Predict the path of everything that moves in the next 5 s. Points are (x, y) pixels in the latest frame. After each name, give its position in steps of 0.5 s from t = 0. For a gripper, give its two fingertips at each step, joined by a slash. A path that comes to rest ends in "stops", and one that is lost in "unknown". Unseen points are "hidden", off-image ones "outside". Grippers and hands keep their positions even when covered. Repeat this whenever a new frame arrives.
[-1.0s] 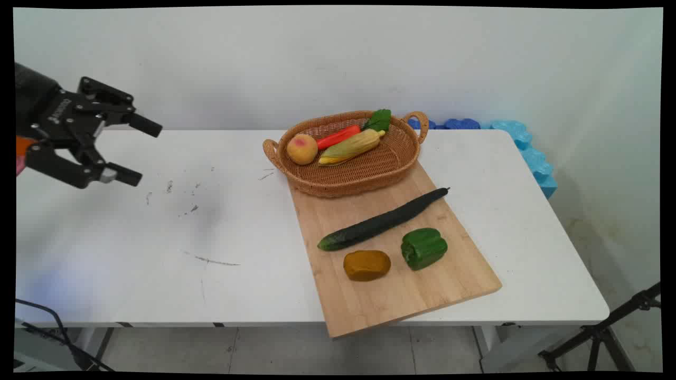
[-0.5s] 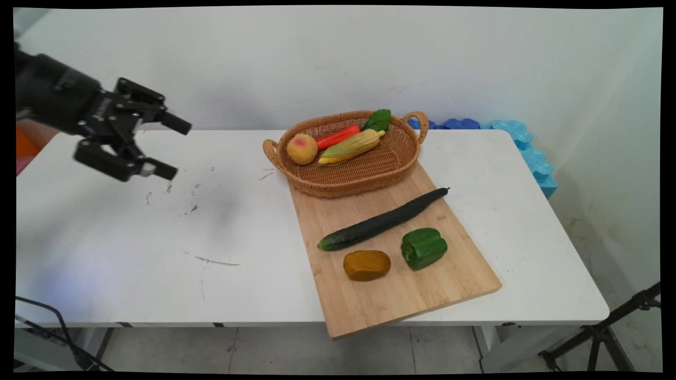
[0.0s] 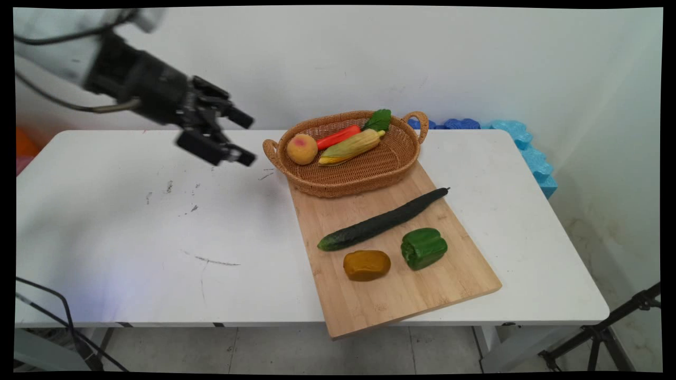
long green cucumber: (382, 223) (382, 223) (382, 223) (382, 223) (382, 223) (382, 223) (385, 221) (390, 213) (397, 188) (396, 151) (385, 122)
black robot gripper: (251, 123)/(253, 160) (309, 140)/(320, 173) (352, 177)/(361, 199) (369, 197)/(378, 219) (374, 206)/(385, 229) (378, 214)/(391, 235) (384, 216)/(389, 228) (389, 209)/(394, 222) (394, 185)/(399, 197) (390, 149)/(395, 161) (377, 120)/(381, 132)

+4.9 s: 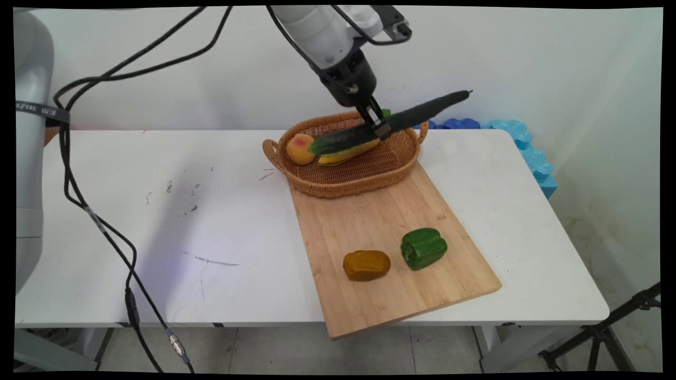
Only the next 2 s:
long green cucumber: (389, 126) (377, 113) (369, 123) (369, 136) (372, 157)
black robot gripper: (381, 123)/(386, 135) (367, 112)/(370, 123) (359, 122)/(363, 133) (358, 136)/(362, 147) (358, 139)/(368, 156)

